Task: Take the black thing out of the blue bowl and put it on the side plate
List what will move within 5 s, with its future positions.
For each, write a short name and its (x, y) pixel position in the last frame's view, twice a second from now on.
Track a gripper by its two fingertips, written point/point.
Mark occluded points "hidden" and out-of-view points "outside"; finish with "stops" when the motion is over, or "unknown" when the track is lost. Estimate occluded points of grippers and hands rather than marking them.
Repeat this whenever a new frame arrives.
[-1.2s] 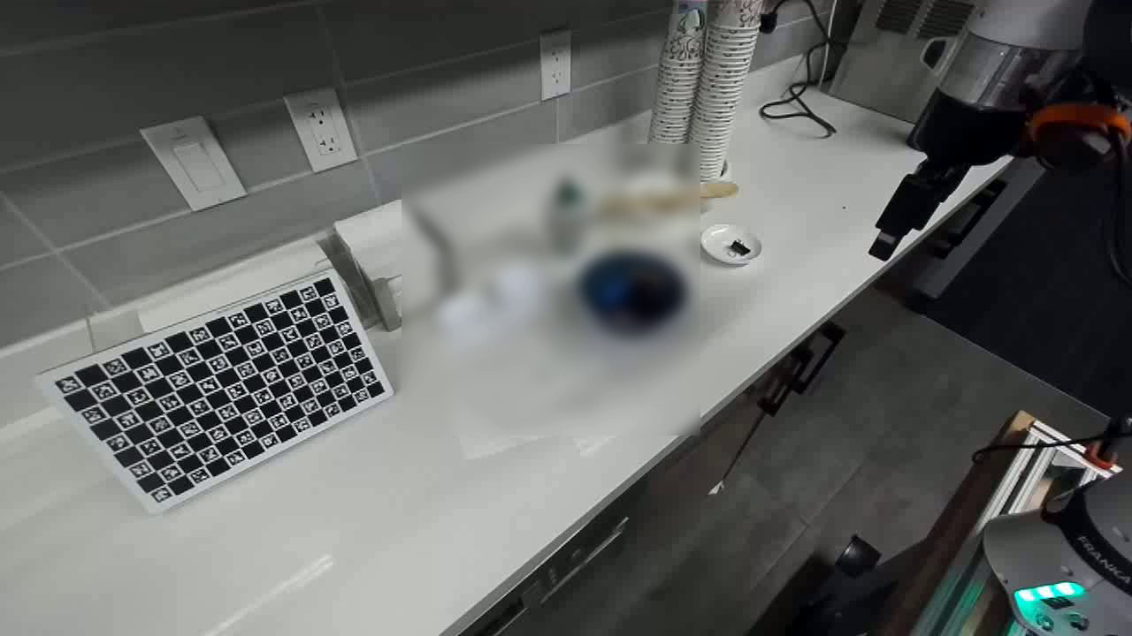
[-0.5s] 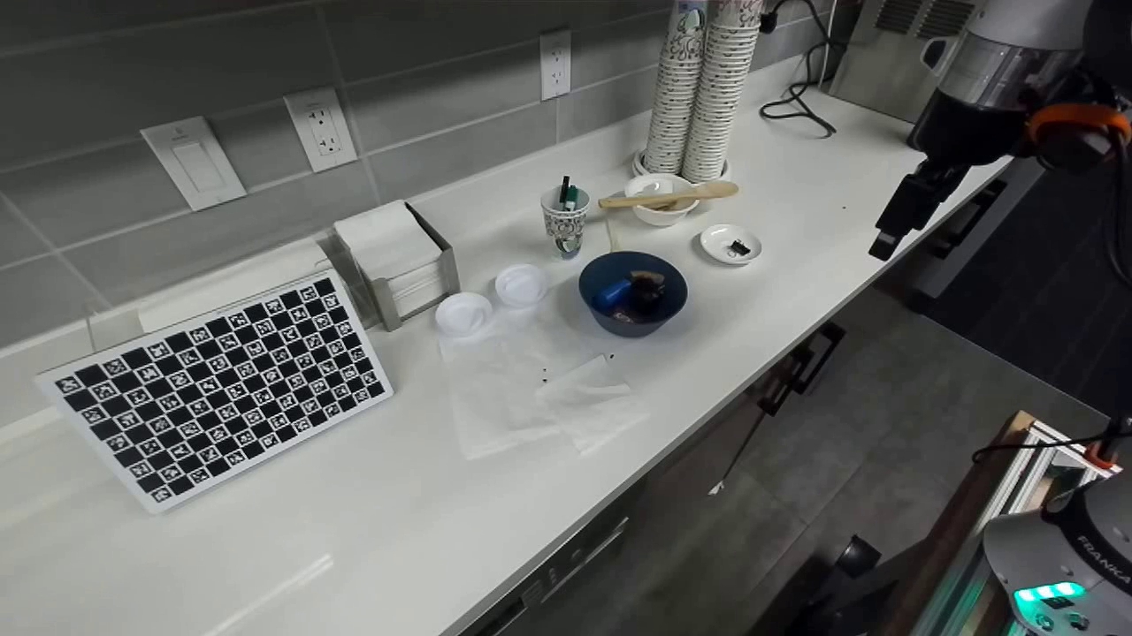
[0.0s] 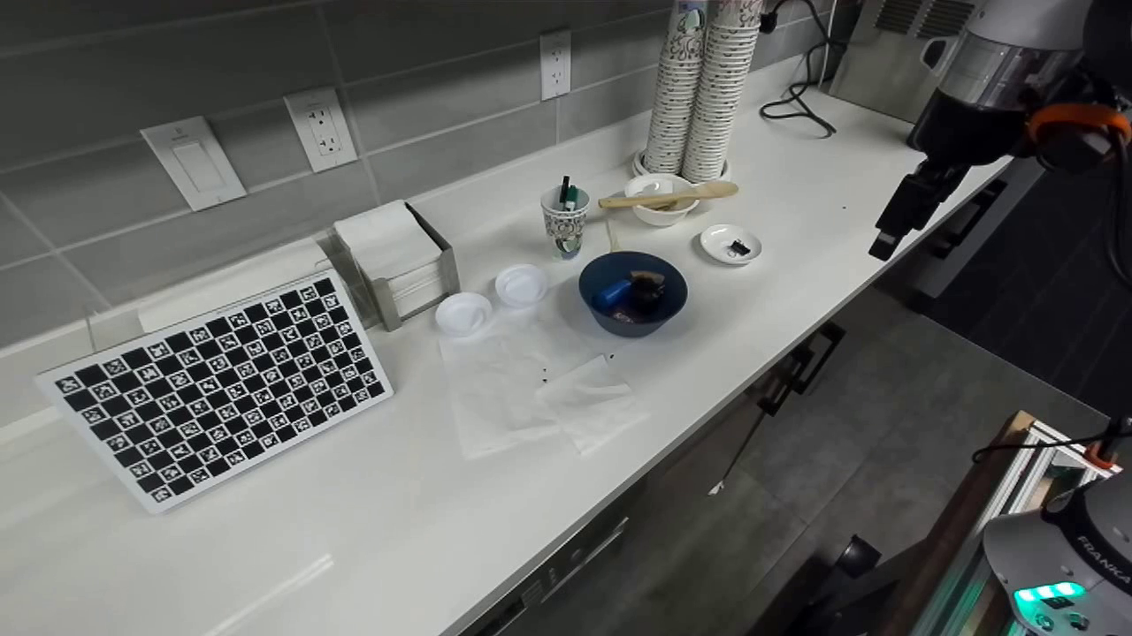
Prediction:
black cylindrical object: (646, 295) (646, 295) (646, 295) (646, 295) (646, 295) (646, 295) (645, 295) (644, 295) (669, 248) (695, 197) (723, 185)
gripper: (912, 225)/(879, 253) (910, 224)/(876, 251) (823, 229)/(774, 245) (752, 251)/(702, 266) (742, 258)/(688, 266) (689, 272)/(636, 264) (666, 292)/(628, 285) (654, 291)/(629, 286) (635, 283)/(632, 282) (659, 203)/(657, 202) (749, 173)/(747, 172)

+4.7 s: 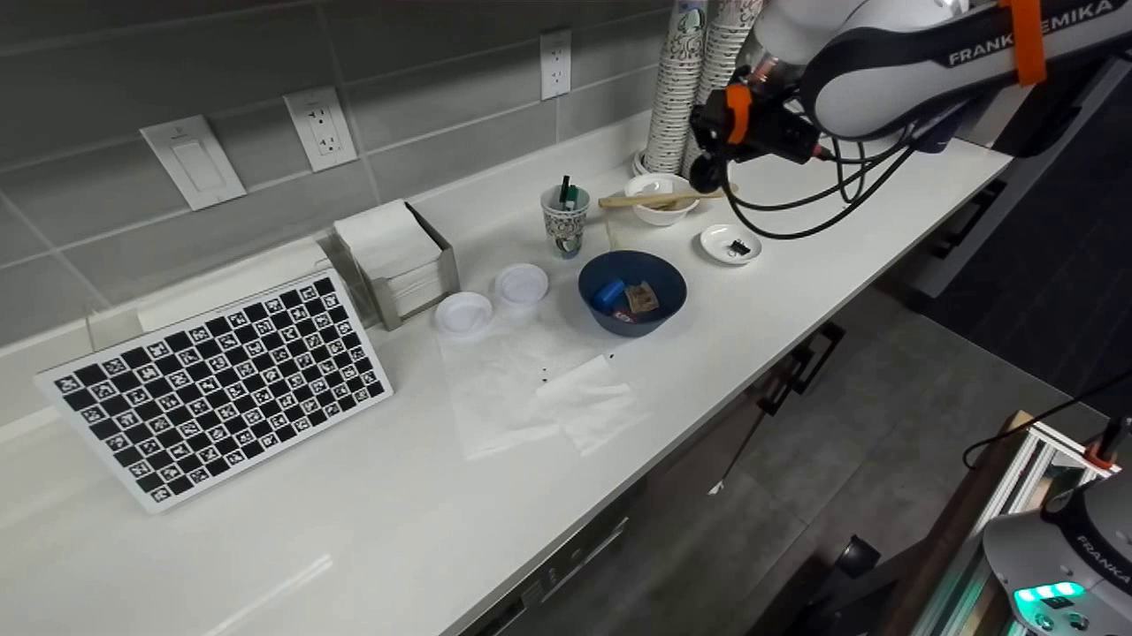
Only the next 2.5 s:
black cylindrical object: (707, 173) (737, 195) (734, 215) (737, 221) (733, 227) (730, 234)
gripper: (709, 169)/(706, 168) (745, 189)/(742, 188) (740, 211)/(738, 210) (736, 213)/(734, 212) (730, 217)/(721, 214) (743, 212)/(709, 205)

